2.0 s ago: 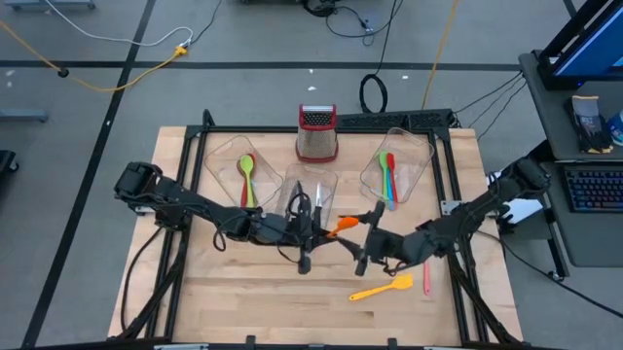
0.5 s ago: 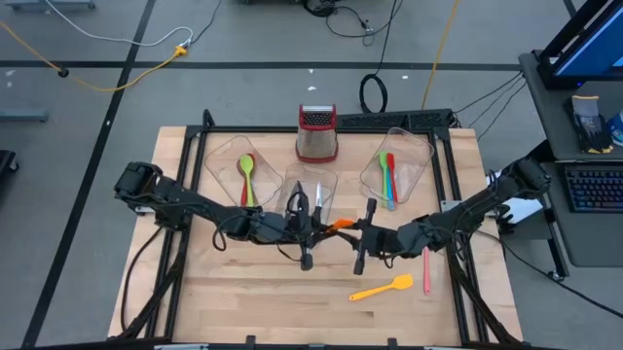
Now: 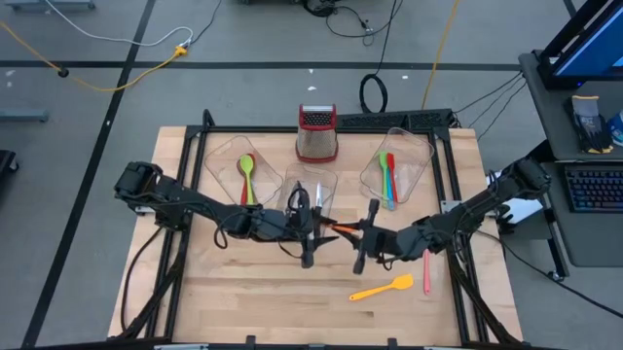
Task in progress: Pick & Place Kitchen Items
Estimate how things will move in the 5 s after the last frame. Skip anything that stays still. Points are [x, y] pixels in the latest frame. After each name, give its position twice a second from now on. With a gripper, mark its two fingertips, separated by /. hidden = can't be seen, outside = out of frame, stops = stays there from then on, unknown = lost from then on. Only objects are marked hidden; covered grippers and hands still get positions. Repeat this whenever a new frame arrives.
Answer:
orange spatula: [337, 228] [349, 206] [395, 147] [396, 153] [397, 160] [396, 167] [394, 175] stops
robot's left gripper: [337, 226]/[338, 239] [322, 209]/[326, 234] [308, 198]/[313, 222] [306, 201]/[310, 225] [306, 206]/[308, 230] [303, 218]/[303, 242] [301, 220]/[301, 245] [301, 222]/[300, 246] [301, 222]/[300, 247] [300, 232]/[296, 255] [279, 232]/[275, 257]
robot's right gripper: [333, 221]/[333, 220] [345, 202]/[346, 202] [390, 145]/[391, 145] [394, 144]/[395, 144] [393, 150]/[393, 150] [397, 159]/[397, 159] [395, 169]/[395, 169] [393, 173]/[394, 173] [390, 173]/[396, 172] [399, 165]/[400, 165] [392, 195]/[392, 195]

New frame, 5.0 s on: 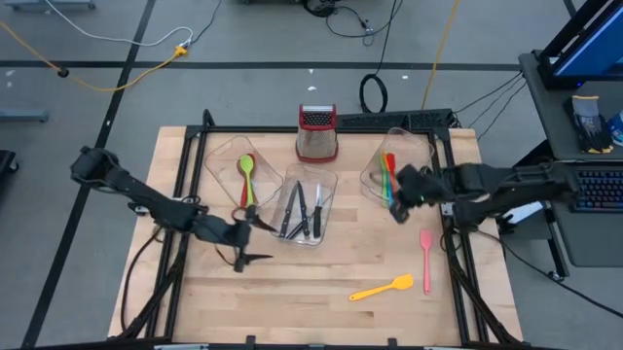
robot's left gripper: [279, 232]/[275, 257] [255, 213]/[251, 238] [251, 210]/[247, 234] stops
robot's right gripper: [392, 195]/[392, 195] [396, 247]/[396, 247] [380, 291]/[379, 291] [390, 283]/[390, 282] [392, 285]/[390, 278] [391, 285]/[390, 278] [388, 281]/[387, 273] [393, 282]/[393, 264] [404, 296]/[401, 278] [402, 293]/[401, 274] [406, 287]/[405, 268]

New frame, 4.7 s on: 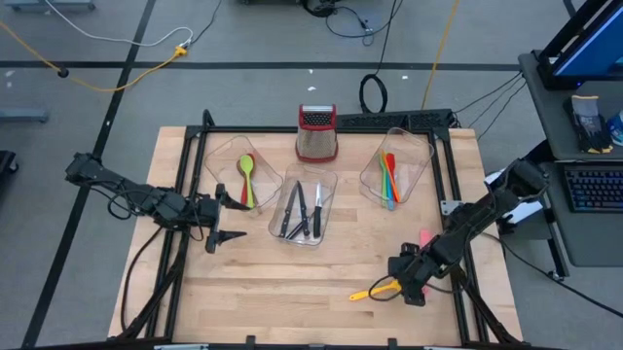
robot's right gripper: [405, 290]/[404, 271] [405, 287]/[406, 268] [402, 283]/[403, 264] [400, 278]/[402, 259] [399, 279]/[401, 260] [402, 276]/[405, 259] [404, 282]/[406, 267] [406, 295]/[406, 279] [407, 295]/[408, 279] [412, 285]/[415, 271] [412, 276]/[412, 272]

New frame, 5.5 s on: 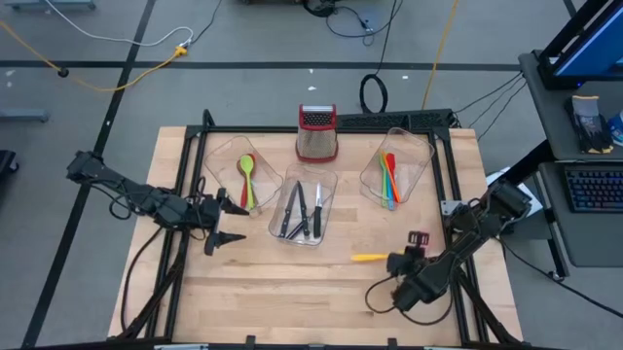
yellow spatula: [386, 257] [377, 243] [369, 237] [358, 243] [347, 249] [336, 252] [325, 256] [320, 255] [320, 240] [317, 240] [313, 245]
robot's left gripper: [251, 214]/[247, 237] [265, 222]/[261, 242] [299, 233]/[300, 254] [322, 234]/[325, 254] [333, 241]/[336, 257] [331, 255]/[332, 272] [329, 263]/[329, 270] [326, 265]/[326, 266] [328, 253]/[328, 253] [327, 251]/[327, 251] [324, 249]/[324, 249]
robot's right gripper: [411, 254]/[411, 249] [399, 232]/[398, 229] [385, 221]/[383, 218] [374, 216]/[373, 215] [356, 231]/[355, 230] [341, 239]/[339, 238] [332, 238]/[330, 237] [332, 243]/[331, 236] [338, 252]/[341, 240] [340, 239]/[345, 229] [328, 246]/[330, 231]

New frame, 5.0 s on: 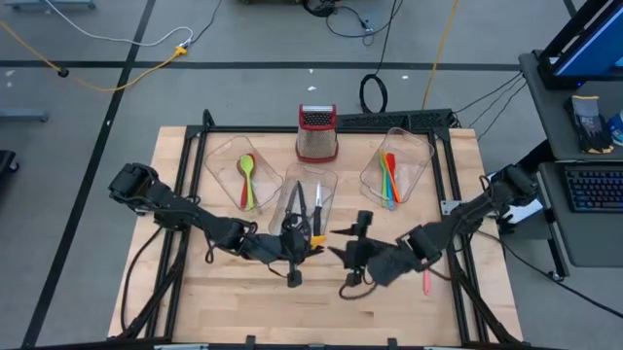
yellow spatula: [313, 245] [312, 247] [312, 247] [313, 247] [318, 244] [339, 229] [375, 170] [396, 153] [398, 161] [397, 169] [395, 171]
robot's left gripper: [323, 249]/[323, 249] [323, 252]/[323, 252] [325, 252]/[325, 252] [325, 252]/[325, 252] [324, 247]/[324, 260] [314, 231]/[314, 254] [310, 230]/[310, 253] [305, 236]/[304, 259] [292, 239]/[290, 262] stops
robot's right gripper: [330, 244]/[333, 230] [315, 253]/[316, 238] [314, 250]/[314, 241] [314, 246]/[314, 245] [318, 242]/[318, 241] [335, 231]/[335, 230] [373, 171]/[373, 170] [399, 142]/[399, 142] [398, 154]/[398, 153] [396, 161]/[396, 161] [395, 164]/[397, 164]

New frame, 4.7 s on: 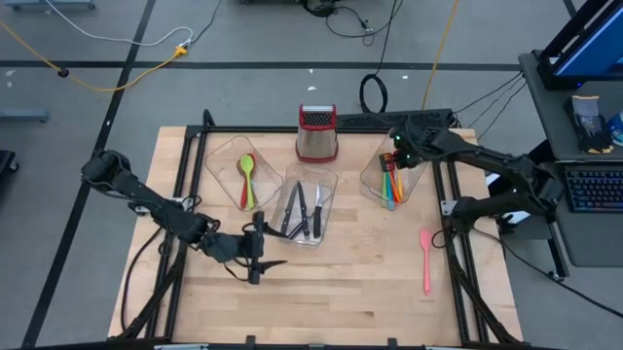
robot's left gripper: [289, 237]/[288, 260] [289, 237]/[288, 260] [289, 237]/[288, 260] [289, 237]/[288, 260] [288, 238]/[287, 262] [286, 240]/[284, 263] [286, 240]/[284, 263] [285, 240]/[283, 262] [284, 240]/[282, 262] [281, 240]/[279, 262] [276, 245]/[273, 267]
robot's right gripper: [396, 163]/[396, 162] [394, 164]/[397, 163] [392, 165]/[393, 164] [412, 201]/[412, 201] [433, 233]/[434, 233] [427, 252]/[429, 251] [419, 241]/[422, 240] [415, 242]/[427, 238] [419, 244]/[432, 242] [427, 236]/[439, 236] [433, 239]/[436, 239]

